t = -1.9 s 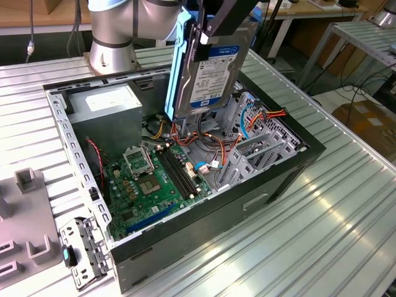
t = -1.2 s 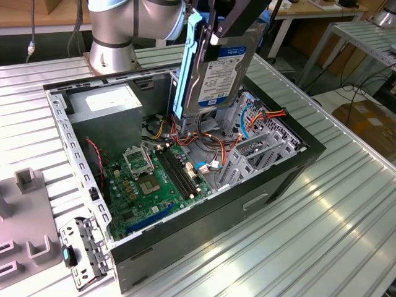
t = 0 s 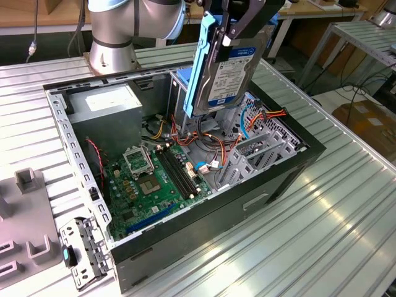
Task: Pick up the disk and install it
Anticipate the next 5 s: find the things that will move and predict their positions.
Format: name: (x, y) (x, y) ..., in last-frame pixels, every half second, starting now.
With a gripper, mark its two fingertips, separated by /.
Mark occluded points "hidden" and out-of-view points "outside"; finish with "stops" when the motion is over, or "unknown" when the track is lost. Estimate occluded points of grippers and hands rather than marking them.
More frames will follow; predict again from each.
hard disk in blue caddy: (230, 66) (230, 66) (231, 66) (232, 68) (233, 70) (233, 70) (234, 70) (234, 70) (236, 70) (242, 69) (246, 71)
gripper: (209, 48)/(220, 60) (209, 48)/(220, 60) (211, 50)/(221, 62) (213, 53)/(224, 65) (214, 53)/(224, 65) (214, 53)/(224, 65) (214, 53)/(224, 65) (213, 54)/(225, 65) (214, 54)/(226, 65) (222, 53)/(234, 64) (226, 53)/(238, 64)

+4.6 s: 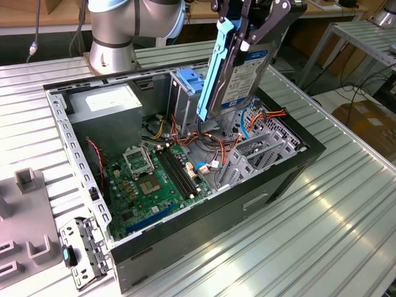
hard disk in blue caddy: (243, 69) (247, 72) (255, 82) (261, 82) (267, 82) (272, 82) (273, 86) (274, 90) (277, 95) (278, 100) (278, 105)
gripper: (223, 53)/(235, 64) (226, 54)/(239, 66) (236, 65)/(248, 77) (242, 67)/(255, 79) (251, 67)/(263, 78) (256, 67)/(268, 78) (256, 69)/(268, 80) (258, 75)/(270, 86) (262, 80)/(274, 91) (264, 84)/(276, 95) (267, 90)/(279, 101)

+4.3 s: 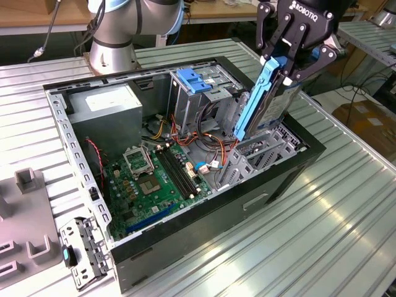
hard disk in blue caddy: (278, 98) (278, 103) (279, 107) (279, 112) (279, 115) (278, 116) (278, 119) (277, 121) stops
gripper: (263, 83)/(275, 94) (266, 88)/(278, 98) (267, 94)/(279, 105) (267, 99)/(278, 110) (266, 102)/(277, 113) (266, 102)/(277, 113) (265, 104)/(276, 115) (264, 106)/(275, 117) stops

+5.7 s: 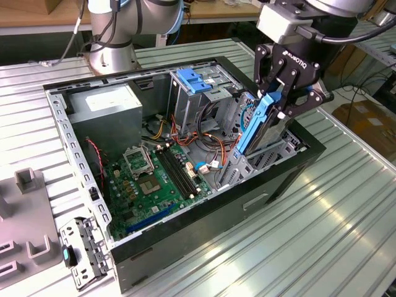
hard disk in blue caddy: (273, 127) (271, 131) (268, 135) (265, 139) (263, 143) (262, 144) (262, 144) (254, 155) (251, 160) stops
gripper: (261, 113)/(271, 123) (258, 118)/(268, 128) (256, 122)/(266, 133) (254, 126)/(264, 137) (251, 132)/(261, 142) (250, 134)/(259, 144) (250, 134)/(259, 144) (248, 131)/(262, 147) (248, 135)/(259, 147) (251, 140)/(255, 145) (253, 142)/(253, 142)

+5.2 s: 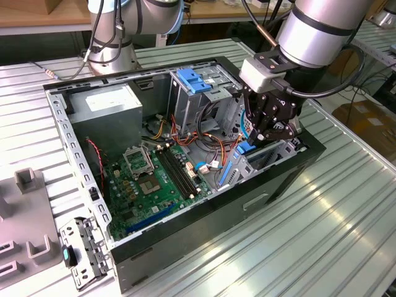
gripper: (253, 142)/(253, 142) (253, 142)/(253, 142) (253, 142)/(253, 142) (254, 142)/(254, 142) (255, 141)/(255, 141) (256, 141)/(256, 141) (256, 141)/(256, 141) (257, 139)/(257, 139) (258, 138)/(259, 138) (262, 137)/(262, 137) (266, 135)/(266, 135)

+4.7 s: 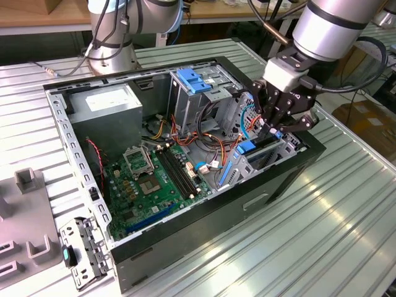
gripper: (264, 136)/(264, 136) (266, 134)/(266, 134) (267, 132)/(268, 132) (269, 131)/(269, 131) (274, 128)/(274, 128) (277, 125)/(277, 125) (278, 123)/(278, 123) (280, 122)/(281, 122) (286, 119)/(286, 119) (289, 117)/(290, 117) (288, 113)/(288, 113)

